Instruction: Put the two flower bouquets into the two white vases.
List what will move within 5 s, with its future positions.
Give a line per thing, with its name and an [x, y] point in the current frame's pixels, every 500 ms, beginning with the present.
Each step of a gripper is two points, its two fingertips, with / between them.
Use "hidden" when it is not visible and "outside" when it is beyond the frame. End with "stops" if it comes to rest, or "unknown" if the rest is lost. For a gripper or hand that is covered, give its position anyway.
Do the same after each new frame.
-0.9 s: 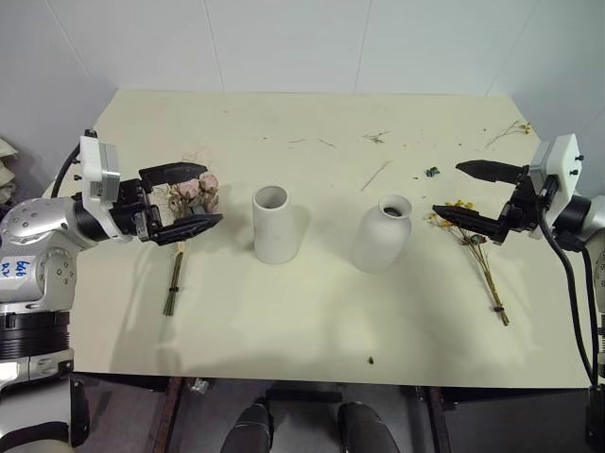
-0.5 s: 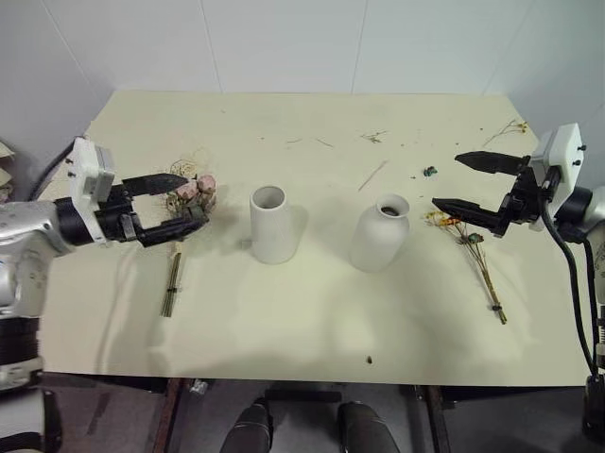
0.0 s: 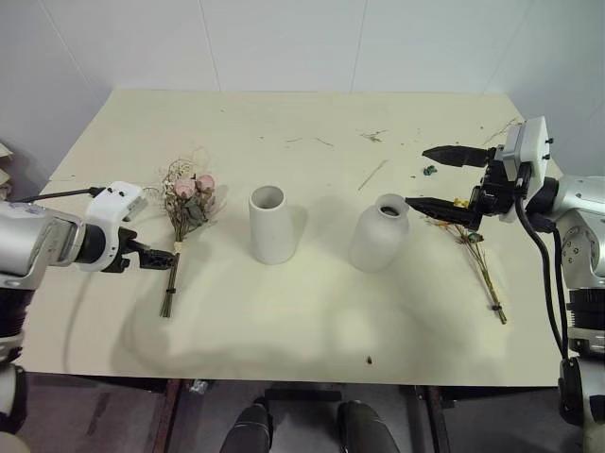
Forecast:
pink rose bouquet: [188, 216] [190, 215] [194, 179] [206, 91] [230, 26] [241, 47] [236, 91] [233, 125] [231, 123] [229, 121] [223, 121]
yellow dried flower bouquet: [471, 244] [471, 244] [471, 244] [471, 244] [471, 244] [471, 244] [471, 244] [471, 244] [470, 238] [469, 231] [468, 99]
left gripper: [175, 257]/[175, 262] [183, 258]/[184, 263] [193, 231]/[195, 236] [226, 165]/[229, 169] [263, 118]/[268, 122] [269, 135]/[274, 140] [244, 151]/[253, 177] [216, 160]/[231, 204] [229, 168]/[239, 216] [241, 176]/[248, 227] [259, 183]/[264, 232]
right gripper: [422, 153]/[405, 200] [412, 159]/[397, 212] [410, 162]/[396, 217] [419, 159]/[401, 212] [425, 157]/[405, 209] [423, 161]/[402, 213] [466, 175]/[438, 213] [508, 200]/[477, 222] [495, 216]/[476, 230] [483, 232]/[475, 239] [462, 142]/[458, 145]

